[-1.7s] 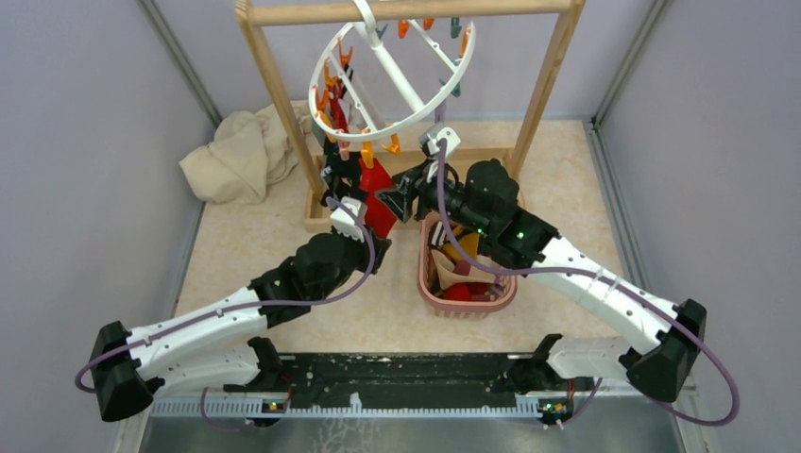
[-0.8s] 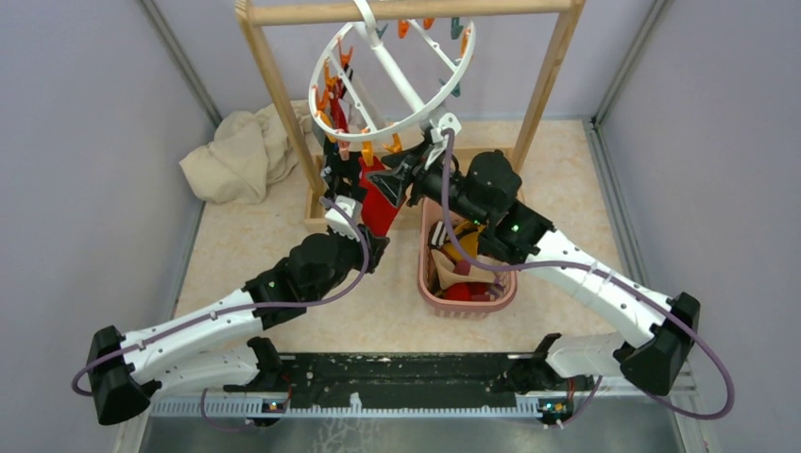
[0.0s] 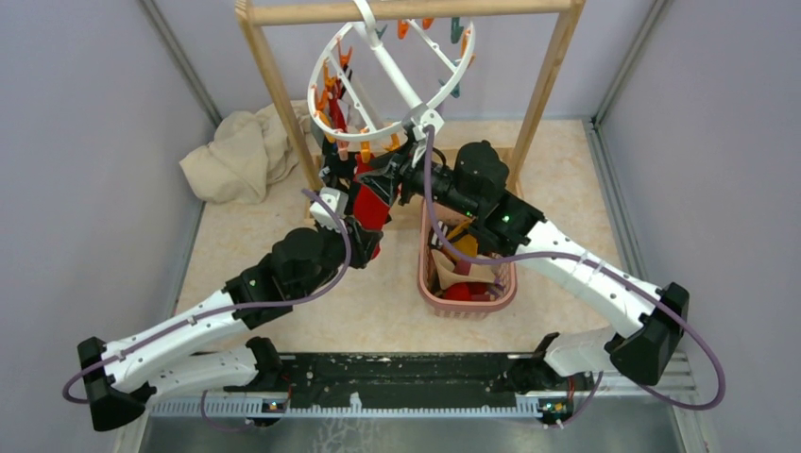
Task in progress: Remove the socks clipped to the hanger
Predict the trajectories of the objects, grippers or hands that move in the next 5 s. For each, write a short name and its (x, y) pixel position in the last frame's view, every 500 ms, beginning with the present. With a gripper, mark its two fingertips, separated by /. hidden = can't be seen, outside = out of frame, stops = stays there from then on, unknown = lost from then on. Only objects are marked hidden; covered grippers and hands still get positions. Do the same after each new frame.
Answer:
red sock: (370, 204) (366, 207) (363, 210) (364, 204) (367, 191) (372, 194) (369, 188) (363, 189) stops
robot's left gripper: (373, 229)/(382, 231) (361, 233)/(370, 235) (353, 237)/(362, 239) (350, 238)/(359, 240) (345, 238)/(365, 241) (342, 238)/(370, 241) (345, 234)/(378, 239) (354, 228)/(389, 235) (369, 222)/(377, 224) (358, 221)/(391, 228) (365, 218)/(388, 223)
robot's right gripper: (357, 176)/(367, 163) (353, 171)/(368, 152) (351, 165)/(366, 145) (348, 158)/(363, 139) (363, 179)/(383, 159) (370, 182)/(379, 173) (369, 180)/(370, 179) (361, 181)/(361, 181) (360, 190)/(360, 189) stops

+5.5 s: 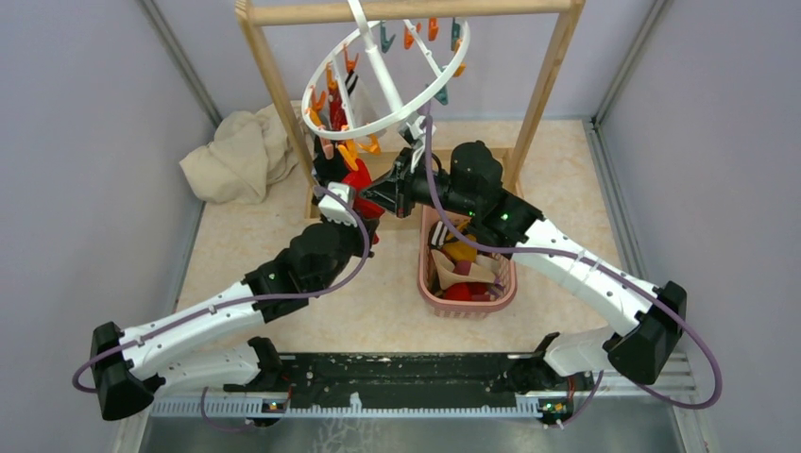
red sock: (363, 198) (360, 196) (357, 194) (351, 195) stops
black sock: (335, 175) (335, 176) (345, 179) (347, 180) (349, 182) (350, 184) (350, 187) (347, 185) (347, 183) stops
robot's left gripper: (376, 218)/(376, 218) (369, 218)/(369, 218) (355, 212)/(355, 212) (346, 209)/(346, 209) (345, 211)/(345, 211) (345, 212)/(345, 212) (349, 214)/(349, 214) stops
robot's right gripper: (360, 191)/(360, 191) (363, 206)/(383, 187) (385, 200)/(404, 182) (358, 175)/(367, 165) (346, 169)/(357, 156) (342, 155)/(357, 140) (335, 157)/(352, 139) (331, 156)/(348, 139) (330, 152)/(346, 136) (328, 147)/(340, 136) (330, 139)/(334, 135)

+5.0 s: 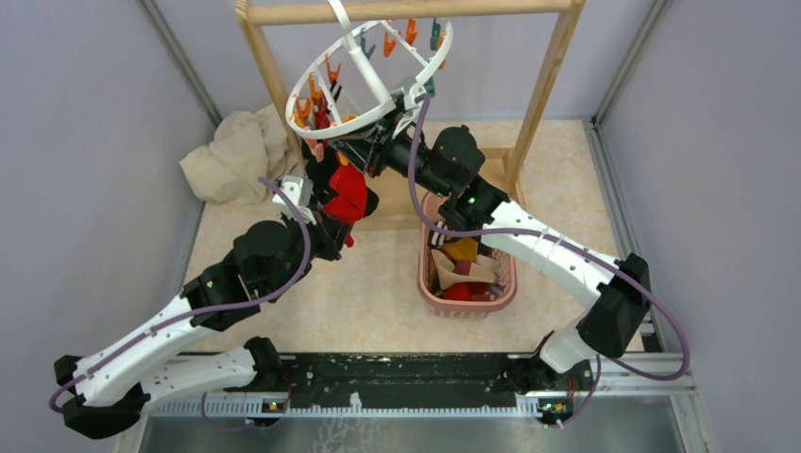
red sock: (347, 196) (346, 203) (350, 221) (361, 223) (377, 212) (422, 214) (449, 238) (456, 252) (459, 261) (463, 270) (463, 270)
black sock: (340, 181) (342, 182) (349, 182) (346, 183) (335, 183) (324, 179) stops
robot's left gripper: (351, 218)/(351, 218) (350, 222)/(350, 222) (354, 233)/(354, 233) (358, 232)/(358, 232) (373, 220)/(373, 220) (425, 218)/(425, 218) (449, 239)/(452, 240) (448, 255)/(464, 263) (422, 231)/(443, 244) (332, 211)/(368, 220) (272, 157)/(317, 156)
robot's right gripper: (330, 139)/(334, 135) (331, 139)/(334, 135) (332, 142)/(336, 138) (341, 174)/(358, 159) (399, 183)/(422, 173) (470, 181)/(499, 180) (473, 190)/(504, 189) (471, 192)/(502, 192) (444, 194)/(475, 188) (413, 186)/(442, 174) (411, 191)/(437, 179)

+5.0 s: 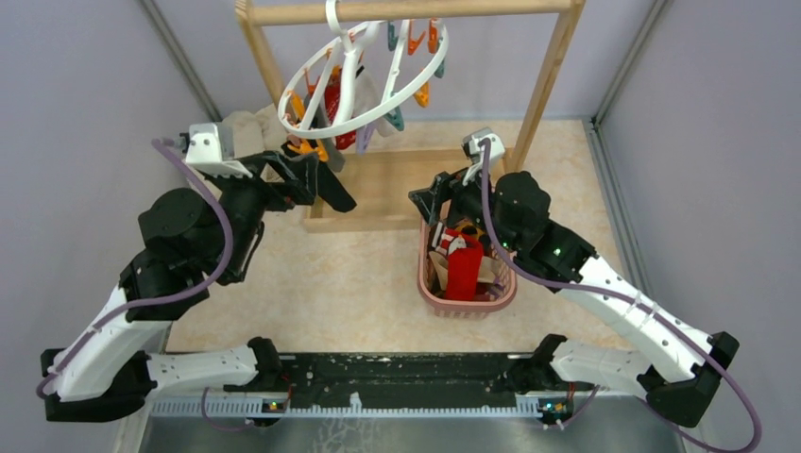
white round clip hanger: (363, 78) (366, 73) (374, 73) (399, 73) (418, 71) stops
black sock: (325, 181) (331, 178) (335, 160) (348, 160) (363, 160) (377, 187) (379, 185) (384, 184) (378, 183) stops
robot's left gripper: (272, 153)/(318, 153) (292, 137)/(337, 139) (306, 134)/(348, 138) (328, 125)/(365, 133) (353, 130)/(385, 140) (389, 145)/(420, 162) (412, 165)/(440, 191) (347, 174)/(381, 194) (329, 199)/(365, 206) (279, 182)/(313, 178) (278, 205)/(308, 196)
robot's right gripper: (411, 191)/(437, 180) (417, 194)/(442, 182) (420, 196)/(441, 185) (421, 198)/(441, 187) (444, 187)/(466, 176) (454, 168)/(479, 156) (453, 169)/(479, 157) (422, 209)/(444, 194) (404, 213)/(425, 198) (397, 211)/(419, 197) (402, 235)/(433, 216)

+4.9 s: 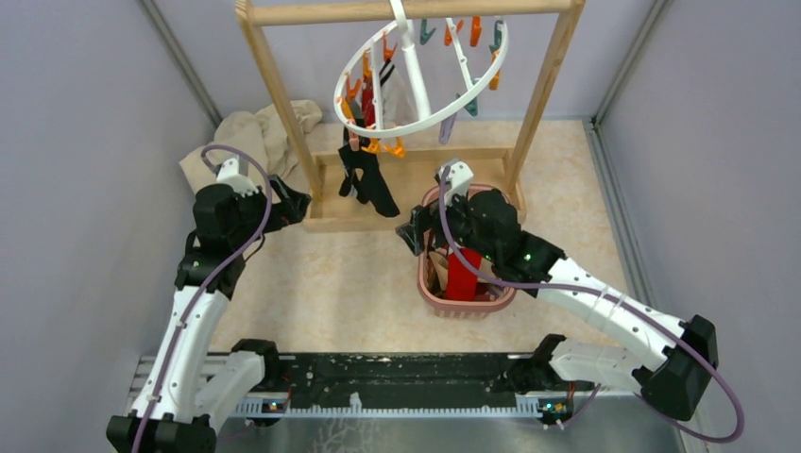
black sock: (373, 181) (373, 181) (371, 181) (369, 181) (375, 184) (380, 190) (373, 202) (372, 205) stops
robot's left gripper: (278, 204)/(308, 196) (281, 210)/(310, 202) (282, 213)/(311, 205) (282, 215)/(311, 208) (294, 215)/(320, 211) (305, 212)/(328, 213) (328, 223)/(341, 231) (338, 235)/(343, 245) (359, 245)/(360, 256) (363, 234)/(369, 245) (365, 234)/(369, 240)
robot's right gripper: (397, 227)/(429, 207) (402, 237)/(430, 219) (373, 223)/(400, 205) (367, 205)/(382, 195) (373, 202)/(374, 201) (380, 202)/(380, 202) (370, 224)/(370, 223) (362, 222)/(362, 222) (359, 224)/(359, 223) (364, 233)/(364, 232) (369, 237)/(369, 236)

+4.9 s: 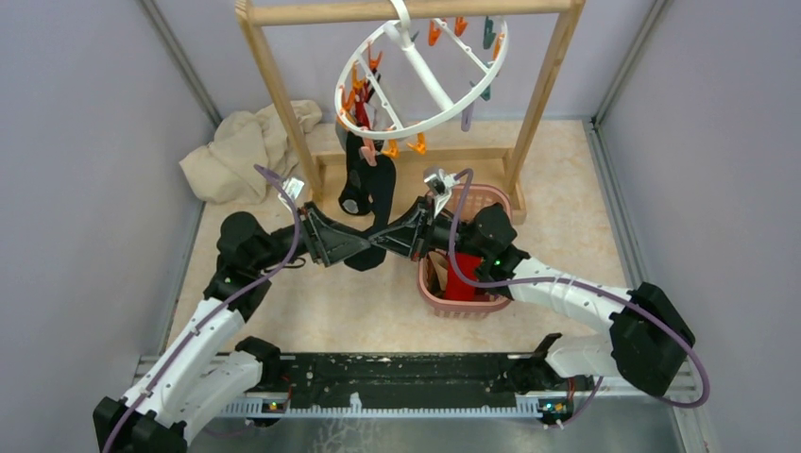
black sock: (373, 212) (372, 210) (370, 209) (366, 198) (365, 195) (363, 190) (362, 182) (367, 187) (375, 188) (384, 187) (393, 185)
robot's left gripper: (365, 234)/(369, 241) (367, 236)/(368, 239) (365, 238)/(366, 238) (360, 221)/(361, 221) (356, 216)/(356, 216) (362, 219)/(362, 219) (367, 217)/(368, 217) (369, 221)/(370, 221) (377, 223)/(378, 223) stops
robot's right gripper: (368, 236)/(368, 236) (370, 235)/(370, 235) (370, 243)/(377, 230) (391, 232)/(409, 216) (401, 225)/(422, 211) (408, 189)/(424, 176) (427, 160)/(447, 146) (388, 146)/(405, 133) (379, 152)/(397, 139) (401, 136)/(423, 125) (433, 111)/(457, 103)

